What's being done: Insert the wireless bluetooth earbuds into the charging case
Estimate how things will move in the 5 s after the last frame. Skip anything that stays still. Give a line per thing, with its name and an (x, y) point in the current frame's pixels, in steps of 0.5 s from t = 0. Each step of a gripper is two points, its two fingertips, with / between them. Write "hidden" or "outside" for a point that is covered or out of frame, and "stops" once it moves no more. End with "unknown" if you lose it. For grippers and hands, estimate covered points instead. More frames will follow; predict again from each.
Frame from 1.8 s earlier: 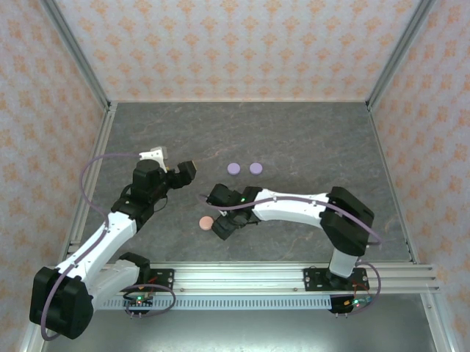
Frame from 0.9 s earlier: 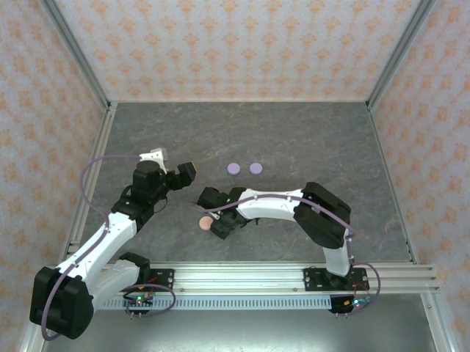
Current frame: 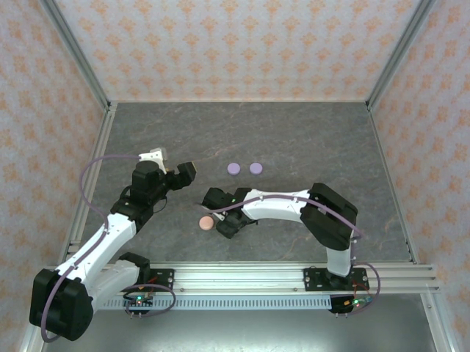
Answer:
black round charging case: hidden (238, 196) (245, 180) (245, 179) (245, 178) (241, 177) (242, 177) (242, 176) (243, 178) (243, 182) (239, 183)
robot's left gripper: (169, 170)/(191, 165) (187, 170)/(202, 169) (222, 174)/(232, 181) (241, 179)/(247, 185) (246, 181)/(247, 183) (239, 178)/(241, 180) (240, 178)/(242, 181) (241, 179)/(243, 182) (243, 181)/(244, 184) (243, 182)/(245, 185) (238, 183)/(239, 187)
robot's right gripper: (227, 230)/(234, 220) (238, 203)/(246, 193) (244, 187)/(252, 175) (244, 187)/(251, 175) (244, 190)/(257, 171) (257, 182)/(277, 164) (248, 177)/(265, 164) (247, 169)/(264, 158) (246, 168)/(262, 158) (256, 171)/(270, 158) (254, 197)/(257, 179)

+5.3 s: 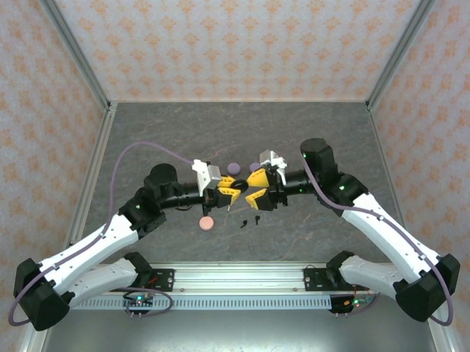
black round charging case: (239, 186) (240, 190) (239, 191) (241, 190) (240, 189) (240, 187) (234, 190) (227, 193) stops
robot's left gripper: (239, 186)/(240, 190) (240, 190)/(241, 195) (240, 188)/(242, 198) (241, 190)/(242, 195) (241, 190)/(242, 194) (240, 189)/(241, 193) (236, 190)/(237, 194) (225, 197)/(227, 201) stops
robot's right gripper: (247, 199)/(247, 184) (245, 192)/(245, 189) (246, 193)/(246, 190) (246, 195)/(247, 186) (245, 191)/(249, 173) (243, 174)/(252, 160) (260, 165)/(272, 156) (261, 208)/(272, 205) (254, 215)/(262, 214) (256, 216)/(261, 215) (254, 202)/(259, 201)

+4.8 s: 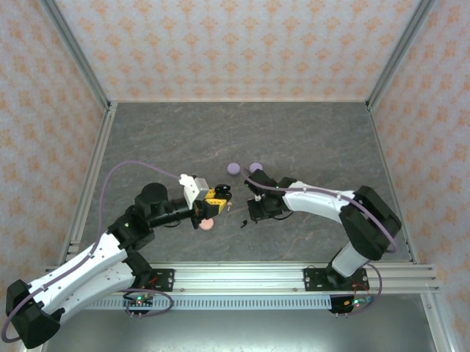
black round charging case: (222, 193) (229, 190) (236, 190) (238, 190) (238, 190) (238, 189) (239, 189) (239, 188) (231, 187) (217, 188) (210, 190)
robot's left gripper: (223, 196)/(225, 200) (230, 193)/(232, 197) (238, 193)/(240, 196) (239, 192)/(241, 196) (239, 193)/(241, 196) (240, 191)/(241, 195) (240, 191)/(242, 195) (241, 191)/(243, 195) (238, 189)/(240, 192) (213, 192)/(216, 195) (211, 193)/(214, 197)
robot's right gripper: (255, 214)/(259, 213) (258, 178)/(264, 177) (246, 173)/(250, 171) (242, 177)/(246, 175) (242, 178)/(247, 177) (245, 180)/(250, 178) (244, 181)/(248, 180) (243, 183)/(247, 181) (257, 175)/(271, 172) (259, 211)/(270, 210) (244, 219)/(255, 217)

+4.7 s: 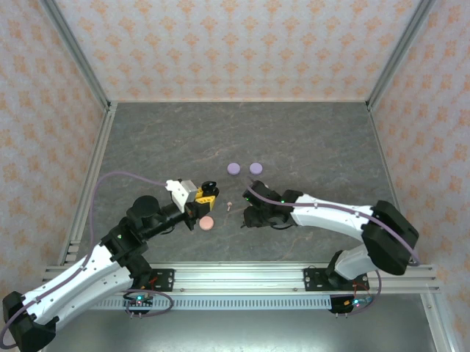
black round charging case: (210, 190) (211, 190) (211, 191) (217, 191) (225, 192) (234, 193) (236, 194) stops
robot's left gripper: (211, 193)/(214, 196) (211, 193)/(214, 197) (212, 194)/(215, 197) (214, 194)/(217, 197) (226, 197)/(229, 200) (236, 197)/(238, 200) (238, 197)/(240, 201) stops
robot's right gripper: (250, 218)/(261, 216) (242, 219)/(252, 218) (242, 222)/(248, 221) (243, 214)/(248, 213) (251, 186)/(255, 183) (240, 189)/(244, 185) (240, 188)/(243, 183) (238, 187)/(241, 182) (238, 188)/(242, 183) stops

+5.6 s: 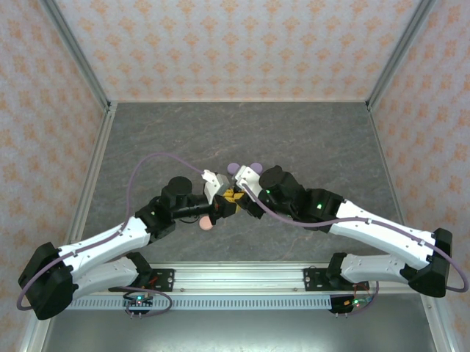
robot's right gripper: (237, 195)/(240, 189) (237, 192)/(241, 187) (236, 188)/(240, 183) (236, 189)/(241, 183) (238, 181)/(254, 168) (249, 179)/(267, 168) (242, 181)/(259, 171) (242, 179)/(261, 168) (235, 185)/(249, 178) (234, 182)/(241, 176) (233, 189)/(243, 184)

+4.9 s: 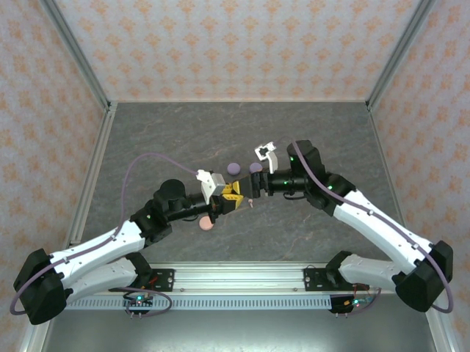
black round charging case: (239, 188) (241, 186) (237, 184) (225, 179) (218, 179) (218, 181) (217, 181) (217, 181) (217, 181) hidden hidden
robot's left gripper: (240, 192)/(242, 196) (242, 190)/(244, 194) (241, 189)/(243, 193) (218, 178)/(222, 179) (220, 181)/(223, 181) (212, 181)/(224, 181) (183, 166)/(204, 165) (162, 176)/(183, 170) (157, 178)/(179, 171) (158, 179)/(180, 172) (187, 167)/(201, 166)
robot's right gripper: (234, 186)/(244, 181) (238, 190)/(245, 184) (244, 187)/(254, 180) (264, 174)/(287, 169) (267, 178)/(290, 175) (265, 181)/(287, 178) (242, 201)/(265, 194) (205, 224)/(226, 214) (199, 226)/(216, 217) (208, 225)/(219, 218) (224, 197)/(233, 187)

